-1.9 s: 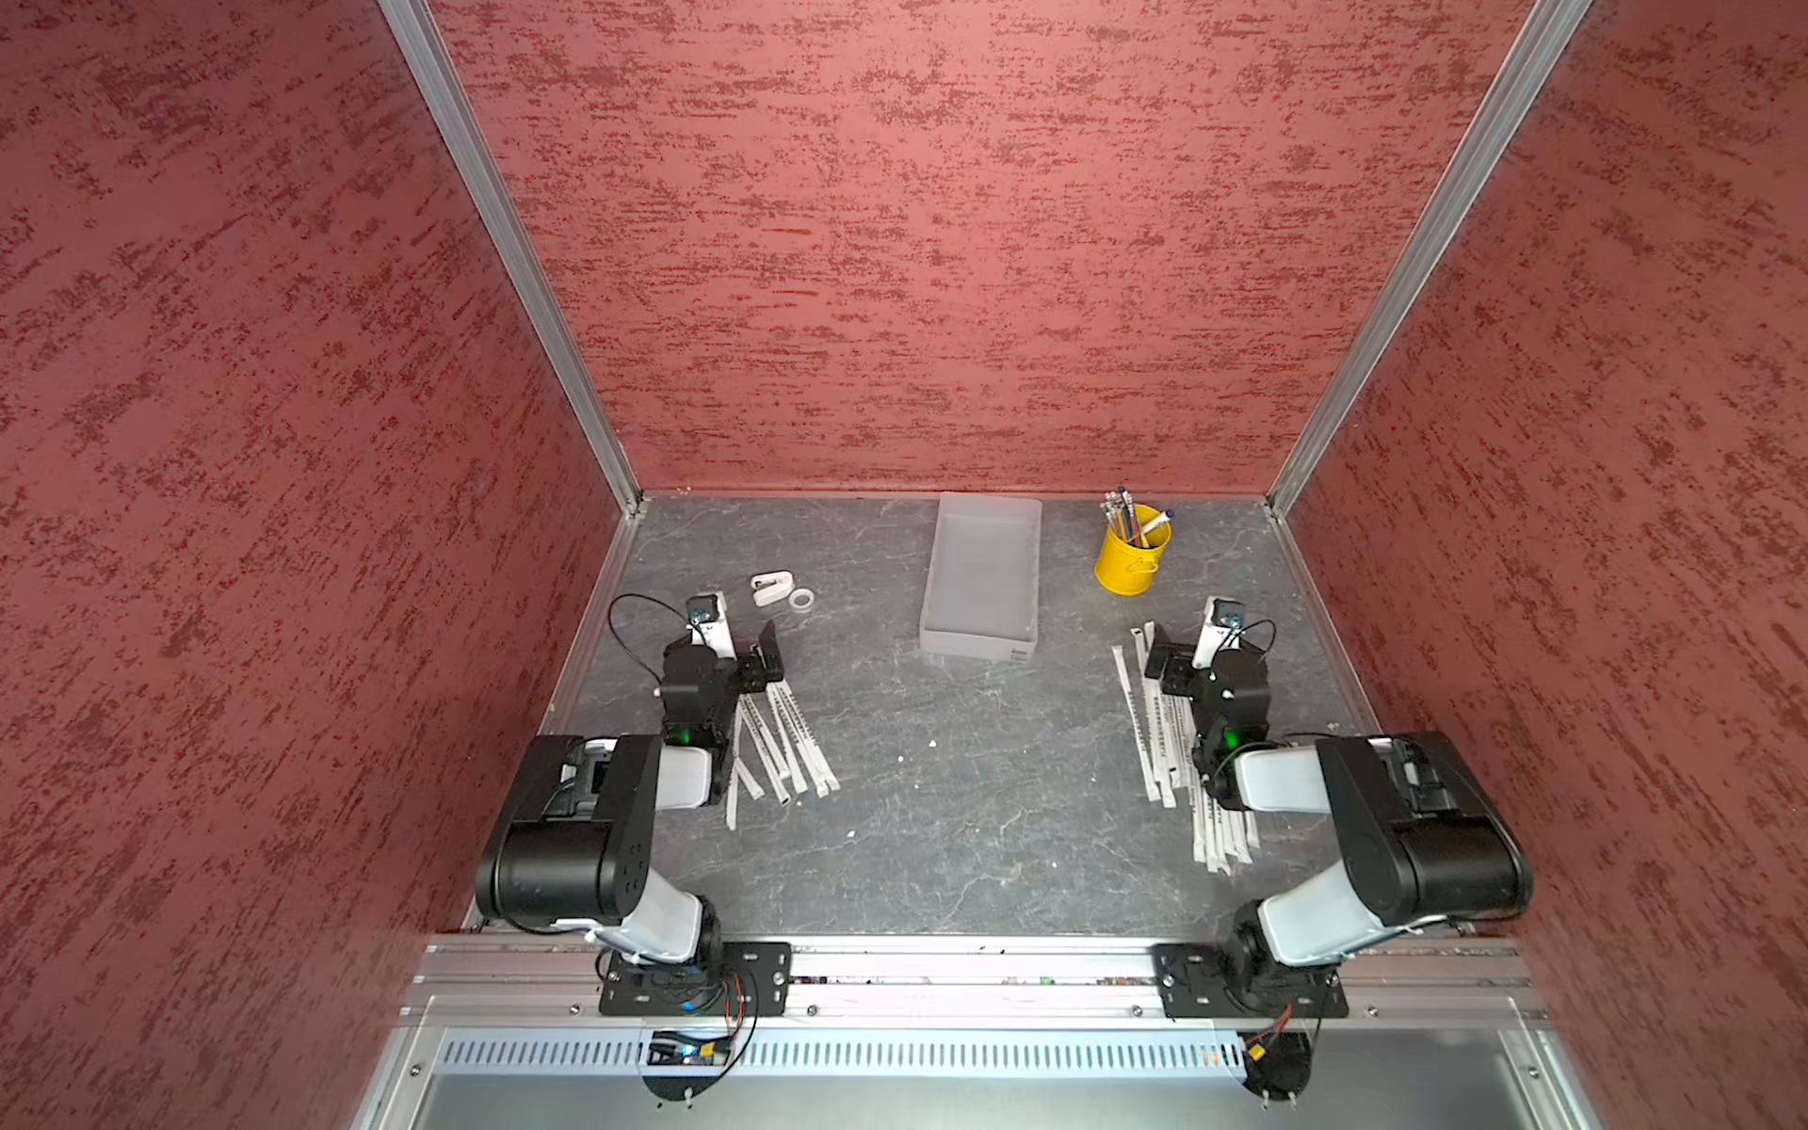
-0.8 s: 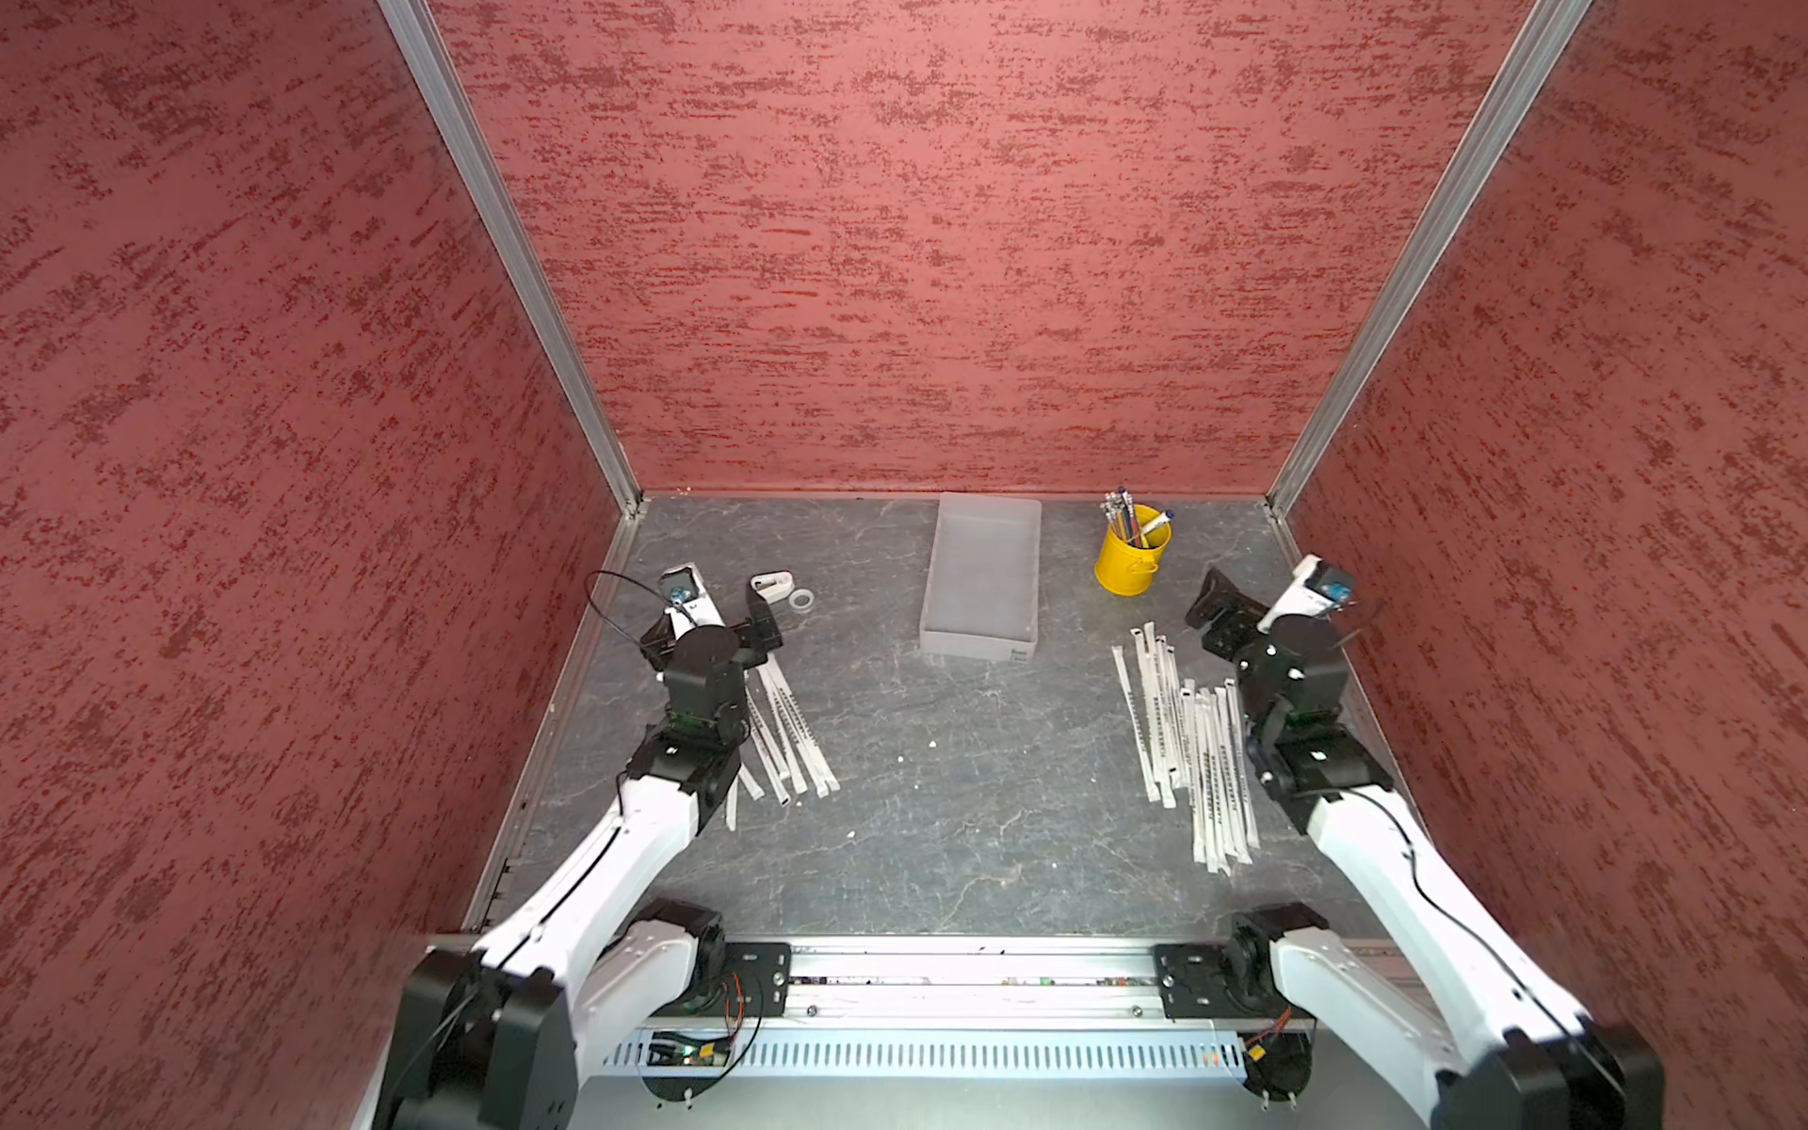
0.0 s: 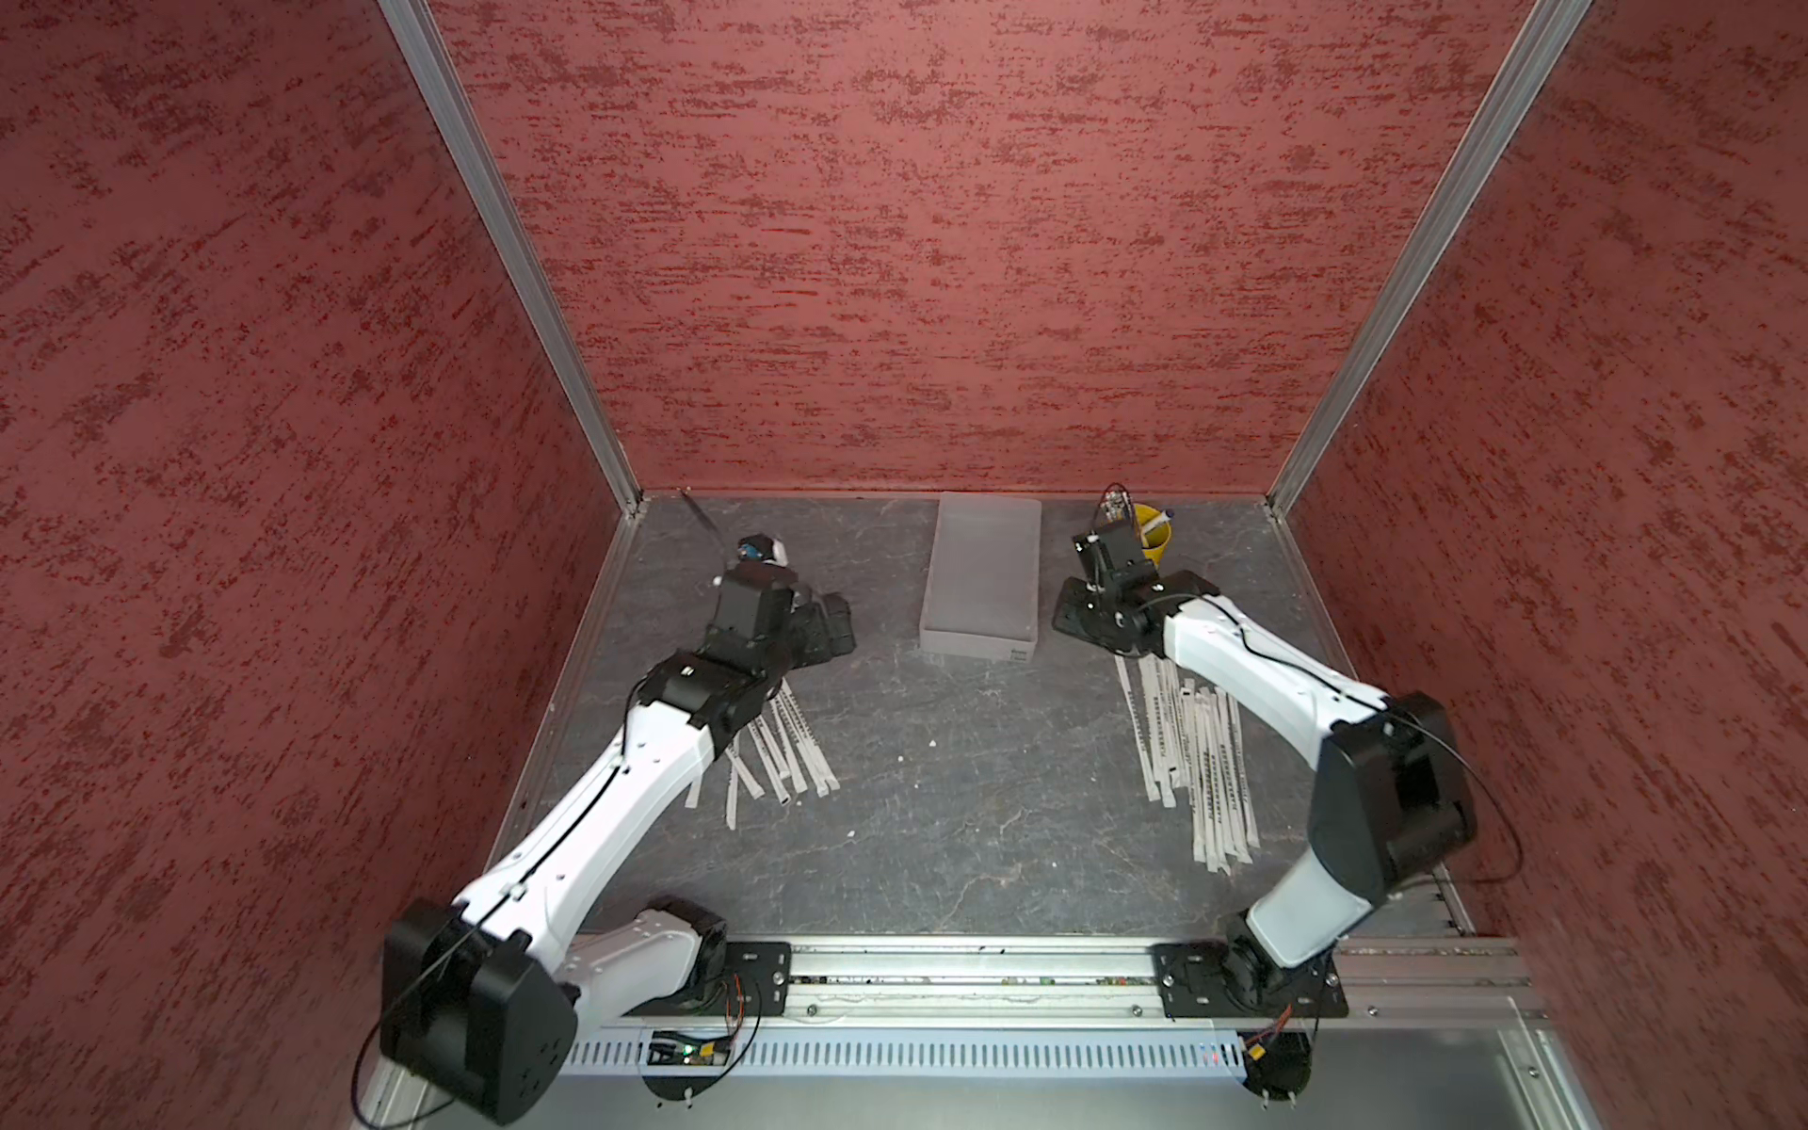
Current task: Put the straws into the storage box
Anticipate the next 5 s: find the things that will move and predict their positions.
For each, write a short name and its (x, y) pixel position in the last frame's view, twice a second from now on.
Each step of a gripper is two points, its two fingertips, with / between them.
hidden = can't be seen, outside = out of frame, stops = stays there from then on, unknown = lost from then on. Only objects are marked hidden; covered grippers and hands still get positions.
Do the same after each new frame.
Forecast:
translucent grey storage box: (983, 573) (983, 573) (968, 591) (945, 666) (949, 695) stops
white paper-wrapped straw: (1136, 723) (1136, 723) (1136, 723) (1136, 723) (1136, 723) (1136, 723) (1136, 723) (1099, 716) (988, 710) (898, 706) (895, 706)
robot's left gripper: (775, 624)/(844, 608) (870, 646)/(934, 640) (850, 640)/(904, 628) (828, 647)/(882, 633) (826, 661)/(879, 646) (852, 645)/(913, 635) (862, 665)/(922, 655) (830, 672)/(884, 656) (827, 680)/(876, 662) (821, 690)/(866, 672) (784, 692)/(829, 671)
robot's right gripper: (1062, 611)/(1087, 621) (1031, 597)/(1051, 603) (1025, 628)/(1026, 628) (1009, 723)/(1010, 723) (1004, 747)/(1023, 747) (1132, 704)/(1152, 708) (1127, 721)/(1144, 724) (1108, 714)/(1109, 714) (923, 669)/(923, 669) (898, 697)/(898, 698) (895, 698)/(913, 701)

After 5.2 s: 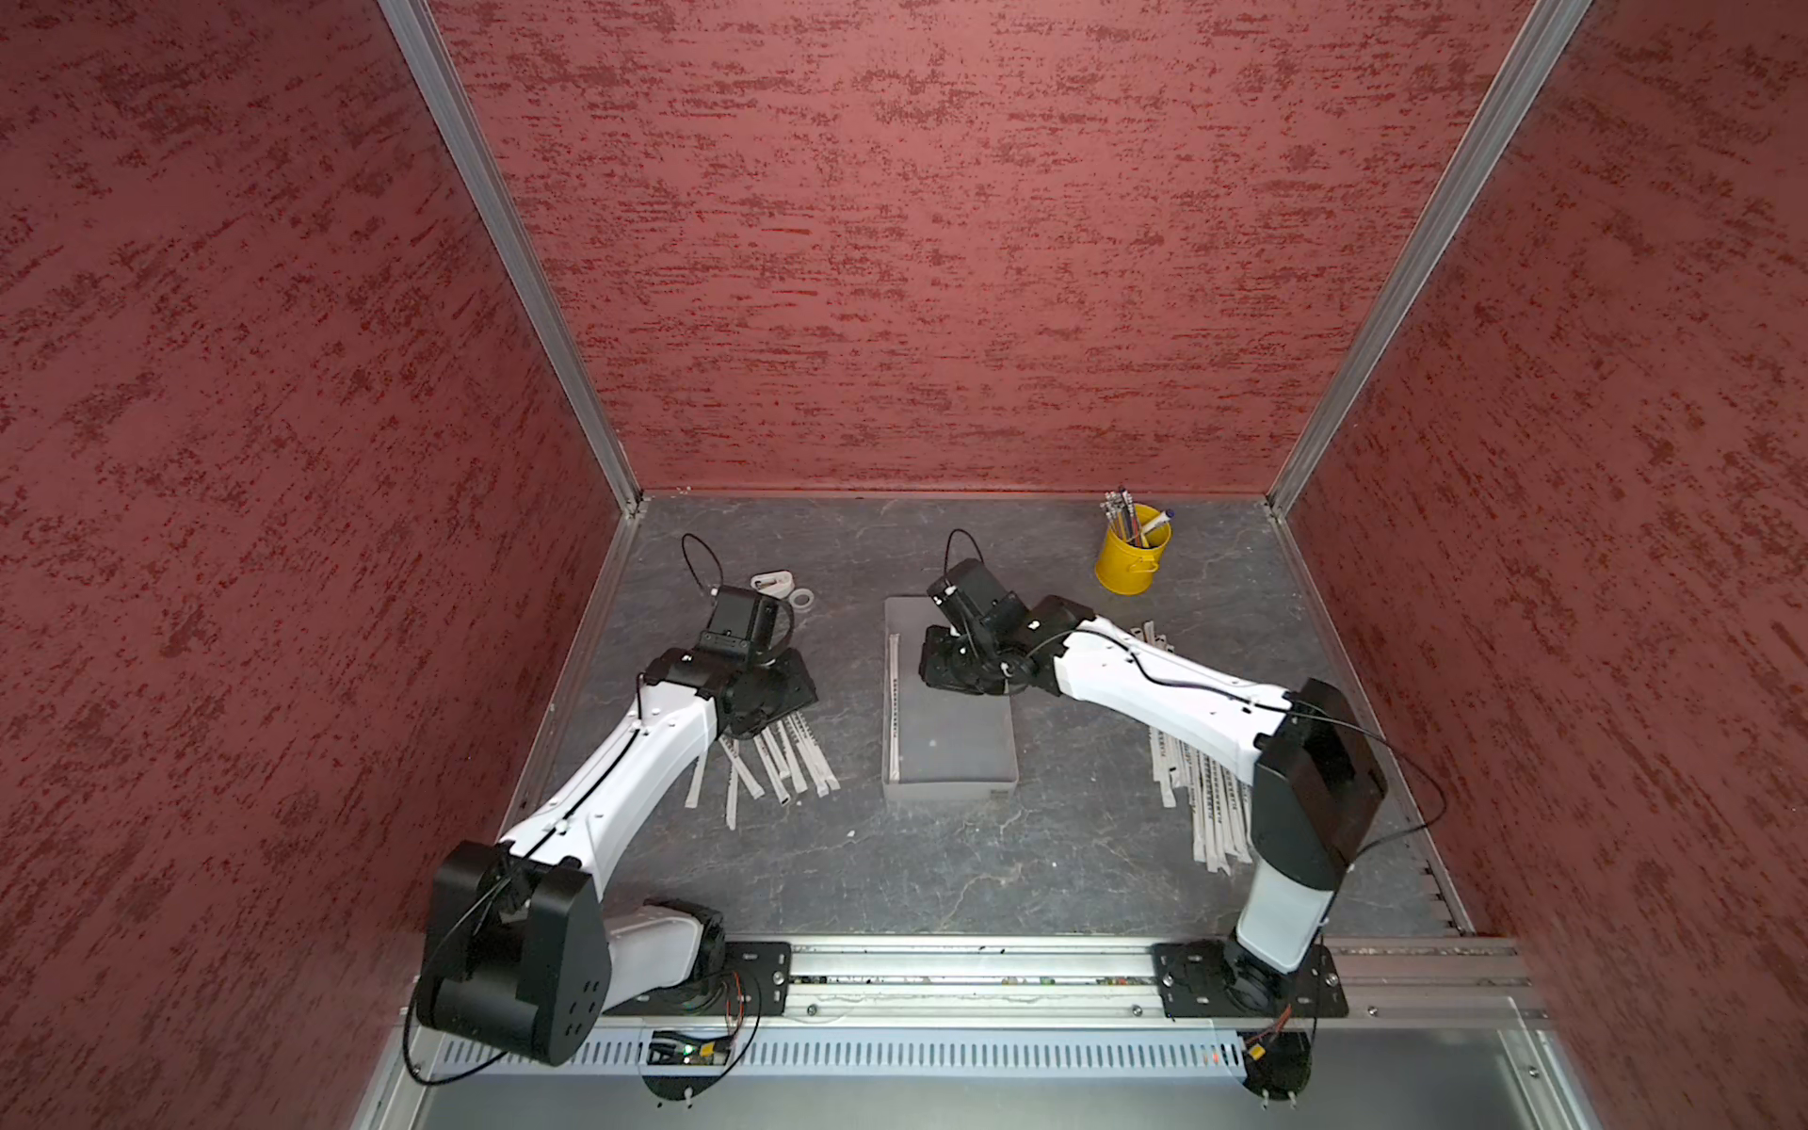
white paper-wrapped straw: (802, 720) (802, 720) (802, 720) (802, 719) (803, 715) (809, 715) (823, 700) (858, 688) (916, 702) stops
robot's left gripper: (781, 703)/(813, 687) (794, 710)/(824, 697) (792, 716)/(822, 703) (802, 713)/(829, 703) (804, 712)/(830, 703) (802, 722)/(828, 713) (827, 712)/(829, 712) (882, 659)/(884, 659) (915, 702)/(917, 702) stops
robot's right gripper: (923, 670)/(939, 673) (946, 688)/(960, 690) (950, 690)/(962, 692) (952, 694)/(963, 695) (953, 694)/(963, 695) (954, 695)/(963, 696) (955, 694)/(963, 695) (976, 678)/(983, 679) (1010, 680)/(1017, 681) stops

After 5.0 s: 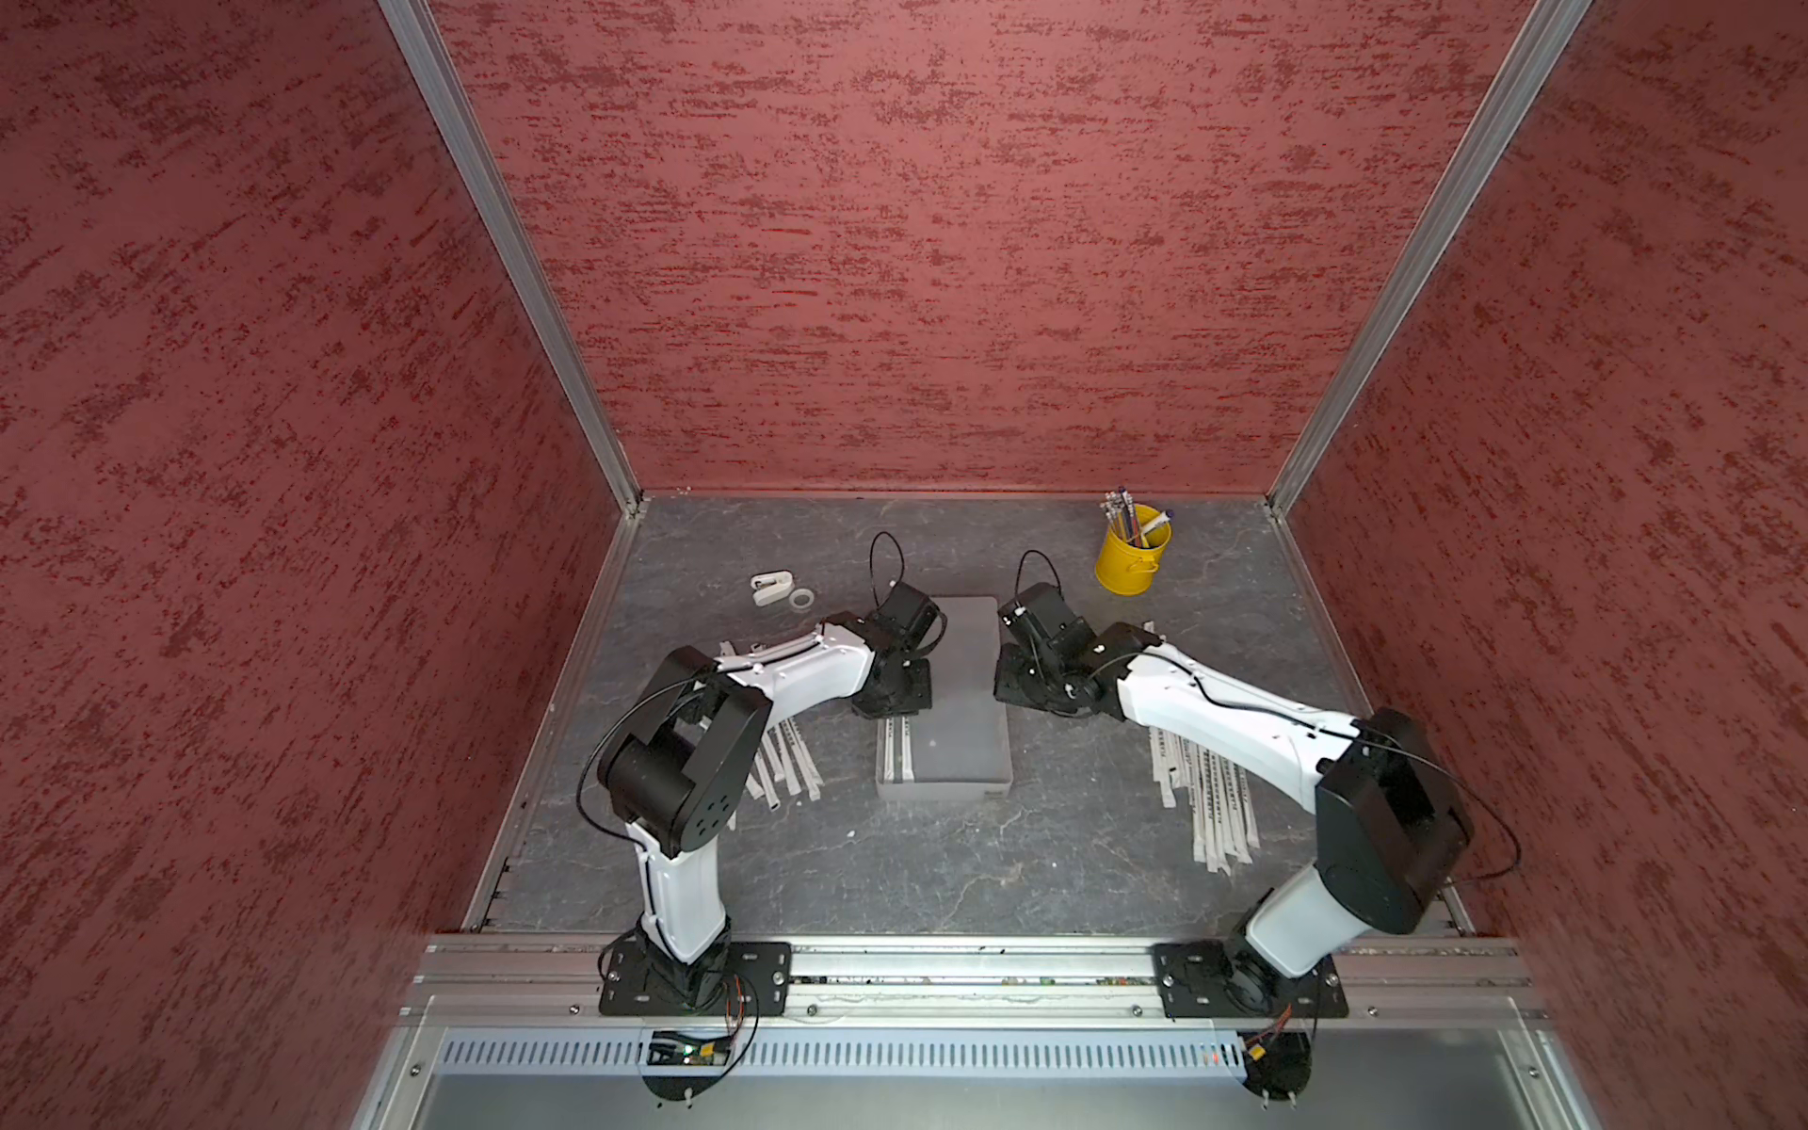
white paper-wrapped straw: (1155, 729) (1155, 729) (1155, 729) (1140, 726) (1104, 720) (1064, 700) (983, 681) (919, 706) stops
robot's left gripper: (901, 705)/(911, 704) (872, 646)/(913, 644) (800, 687)/(865, 678) (819, 681)/(881, 671) (822, 686)/(883, 675) (819, 688)/(877, 675) (829, 706)/(879, 689) (848, 721)/(891, 704) (852, 725)/(894, 708) (853, 725)/(893, 708) (833, 678)/(880, 665)
robot's right gripper: (1008, 682)/(1014, 684) (1106, 674)/(1114, 676) (1143, 708)/(1156, 710) (1129, 703)/(1133, 704) (1100, 715)/(1106, 716) (1094, 707)/(1095, 707) (959, 650)/(959, 650) (918, 704)/(919, 704) (914, 710)/(914, 710) (908, 708)/(911, 709) (974, 679)/(988, 683)

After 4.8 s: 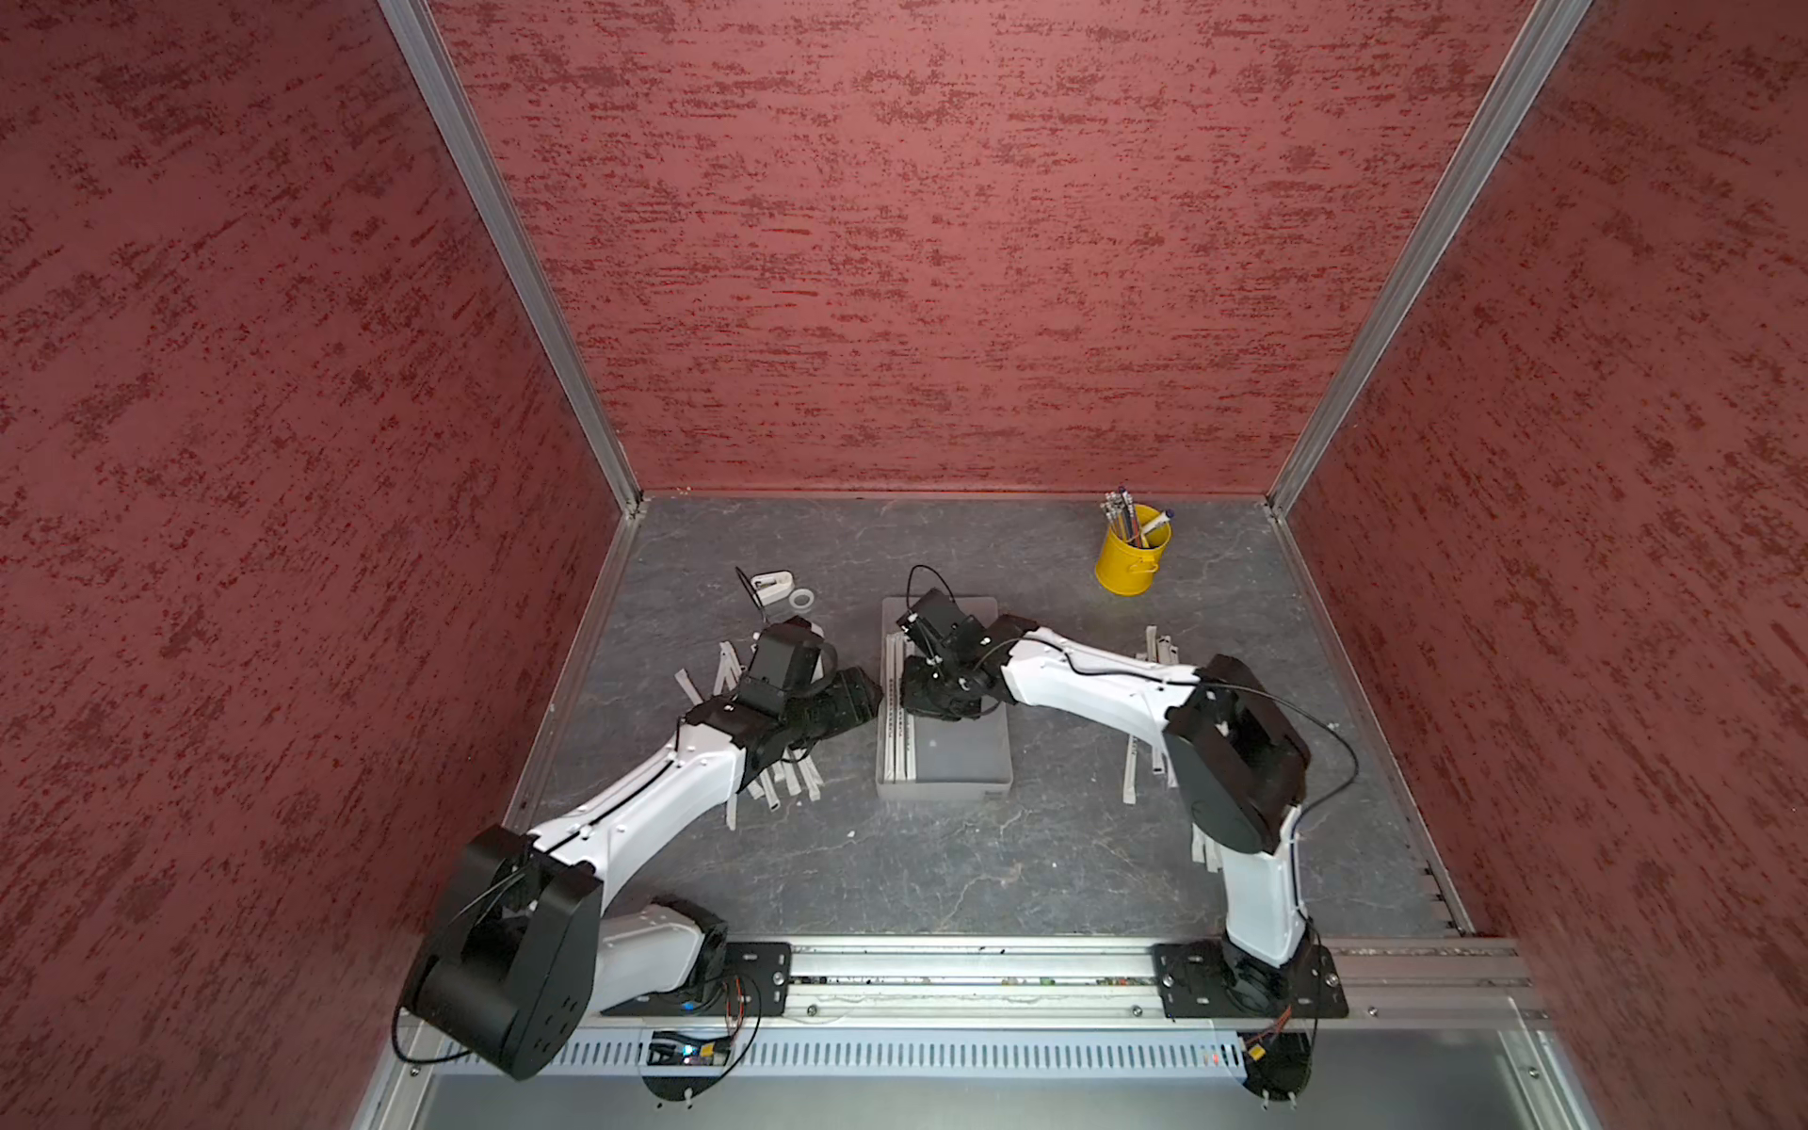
white paper-wrapped straw: (1133, 729) (1133, 729) (1133, 729) (1102, 720) (972, 710) (926, 706) stops
robot's left gripper: (840, 711)/(881, 693) (898, 665)/(953, 668) (919, 698)/(974, 705) (843, 676)/(896, 666) (825, 703)/(874, 685) (833, 712)/(881, 694) (825, 707)/(870, 689) (775, 718)/(816, 696) (787, 721)/(823, 705) (803, 713)/(846, 697) (840, 717)/(889, 704)
robot's right gripper: (911, 699)/(925, 702) (1111, 697)/(1129, 703) (1128, 722)/(1142, 726) (1101, 707)/(1101, 707) (936, 679)/(936, 679) (921, 706)/(921, 706) (917, 706)/(922, 707) (920, 668)/(934, 671) (968, 698)/(976, 699) (1127, 682)/(1141, 686) (1146, 692)/(1160, 696)

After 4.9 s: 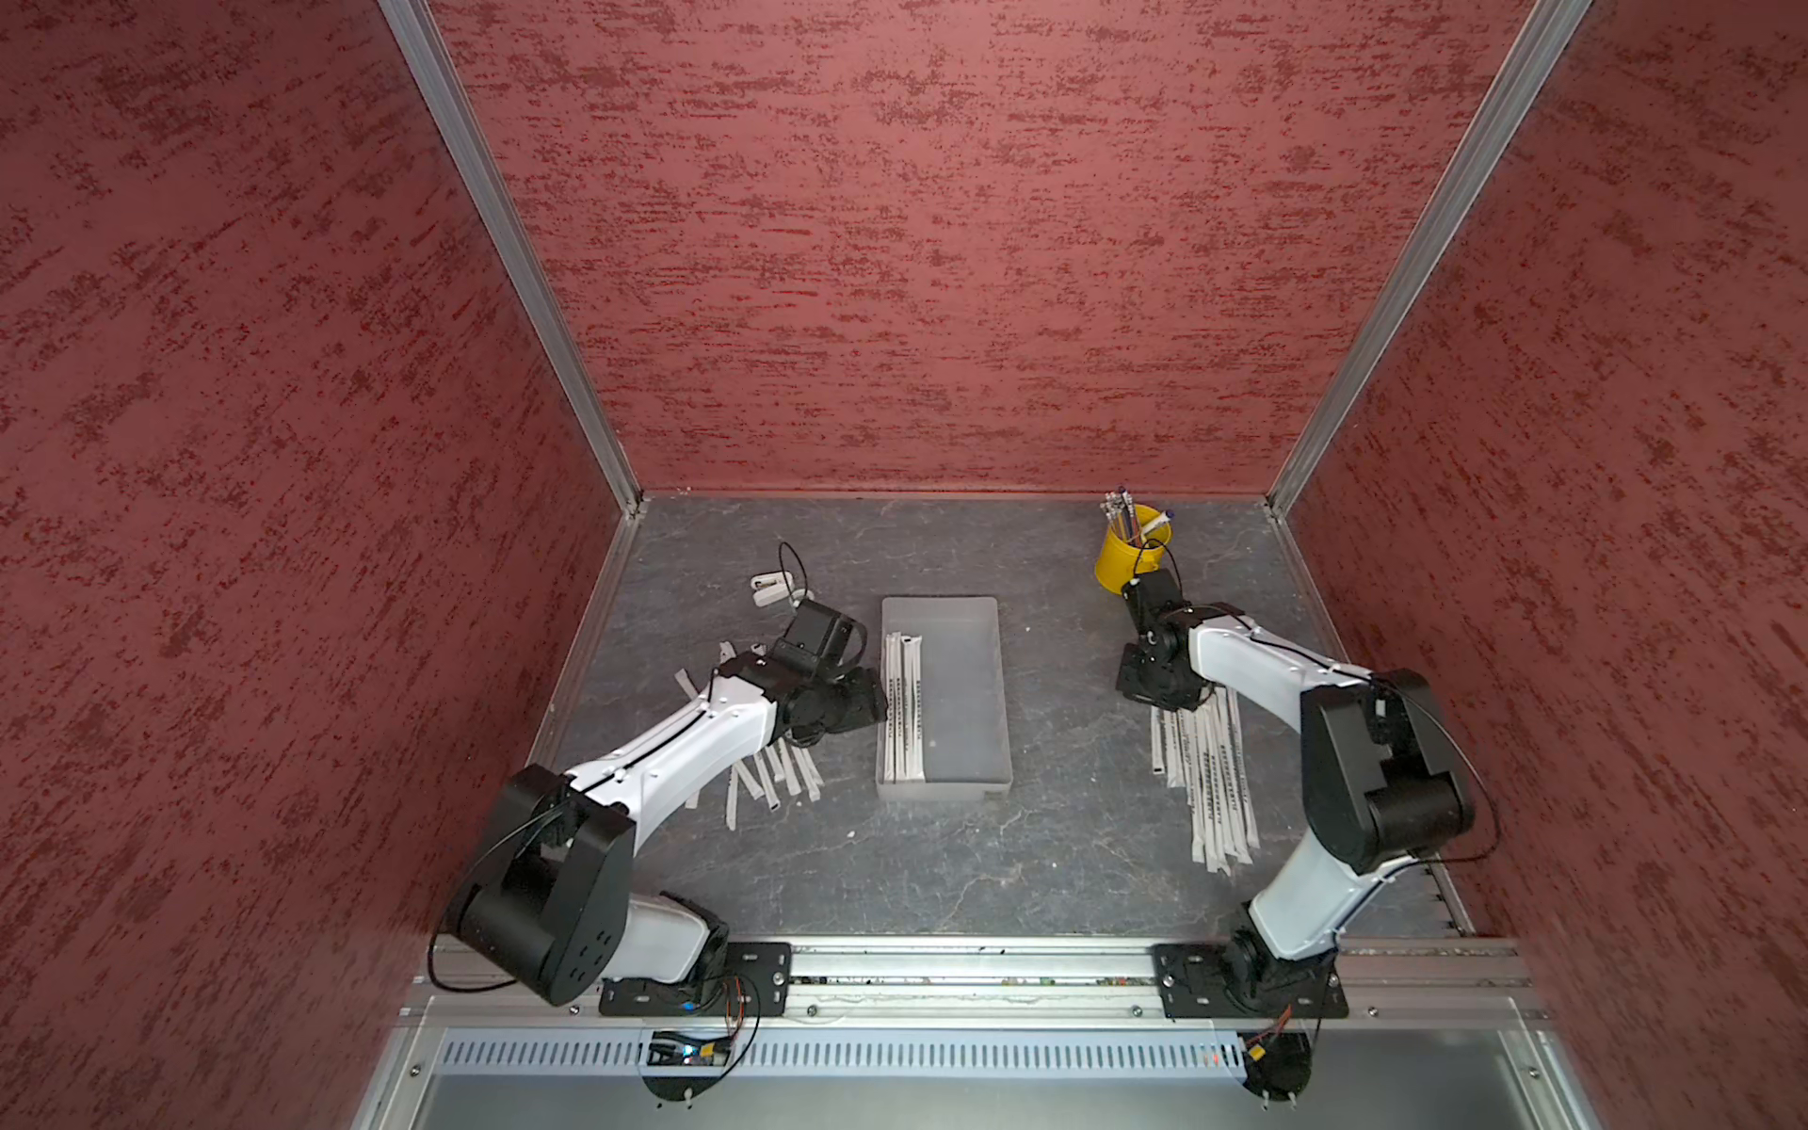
white paper-wrapped straw: (1155, 698) (1147, 692) (1025, 689) (926, 690) (924, 706) stops
white paper-wrapped straw: (791, 718) (791, 718) (791, 718) (791, 718) (791, 718) (791, 718) (791, 718) (791, 718) (791, 718) (794, 709) (819, 692)
robot's left gripper: (836, 717)/(885, 704) (841, 716)/(890, 703) (804, 698)/(852, 679) (800, 719)/(848, 699) (796, 726)/(842, 705) (764, 733)/(802, 717) (776, 734)/(795, 728) (776, 728)/(792, 722) (785, 715)/(800, 710) (796, 716)/(805, 713) (820, 688)/(822, 688)
robot's right gripper: (1142, 692)/(1156, 696) (1147, 692)/(1154, 694) (1045, 679)/(1045, 679) (928, 689)/(929, 689) (923, 708)/(930, 709) (911, 680)/(926, 681) (920, 694)/(932, 696) (921, 694)/(932, 696) (924, 697)/(935, 699) (926, 698)/(936, 699) (941, 694)/(950, 695)

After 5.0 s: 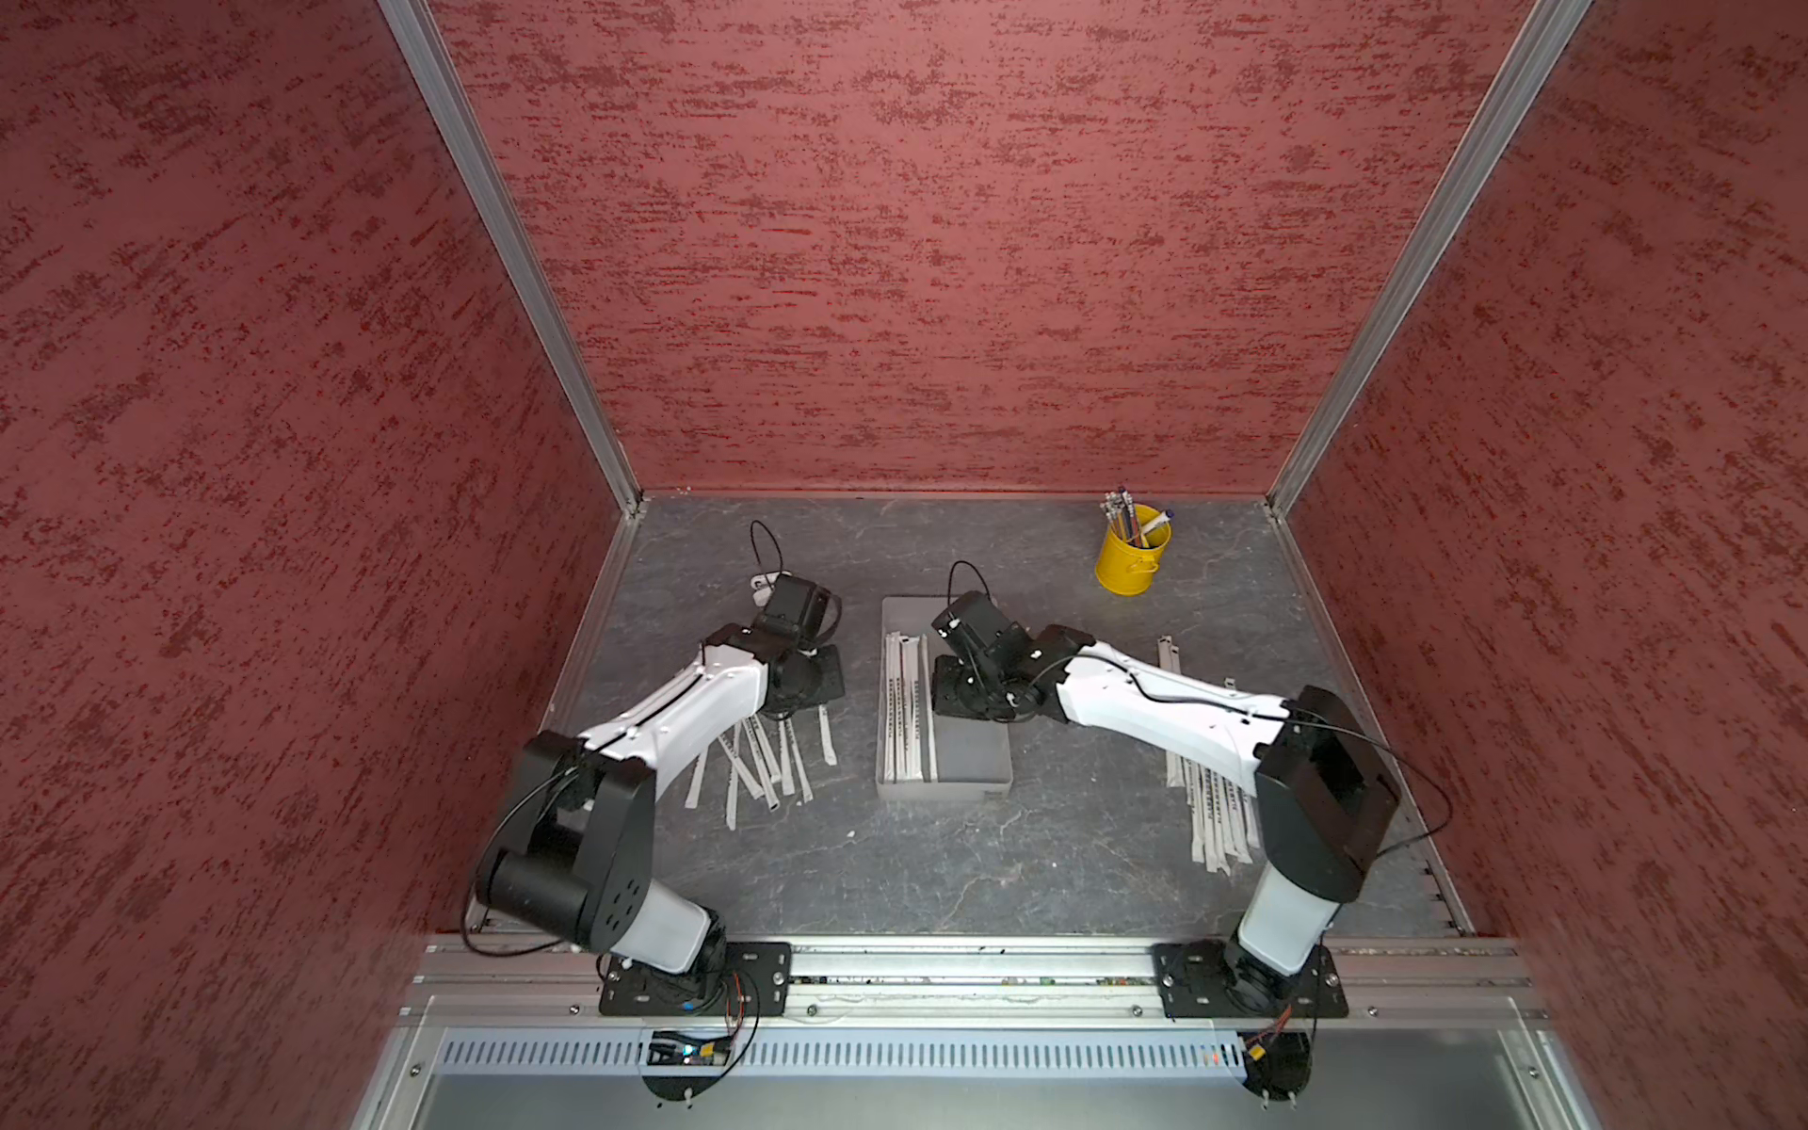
white paper-wrapped straw: (819, 692) (935, 698) stops
white paper-wrapped straw: (1170, 712) (1170, 712) (1170, 712) (1170, 712) (1170, 712) (1170, 712) (1136, 712) (1064, 696) (992, 681) (940, 697) (923, 706)
robot's left gripper: (820, 688)/(823, 688) (940, 690)/(942, 690) (941, 714)/(943, 714) (931, 722)/(941, 721) (913, 674)/(951, 673) (822, 684)/(885, 680) (830, 683)/(891, 677) (824, 692)/(884, 685) (819, 712)/(873, 698) (841, 727)/(890, 709) (841, 729)/(890, 711)
robot's right gripper: (941, 694)/(950, 695) (1025, 671)/(1033, 674) (1028, 683)/(1035, 686) (1028, 682)/(1035, 685) (1144, 690)/(1156, 696) (1168, 718)/(1178, 721) (1131, 721)/(1136, 723) (1116, 707)/(1126, 709) (1016, 655)/(1017, 655) (928, 709)/(929, 709) (924, 706)/(927, 706)

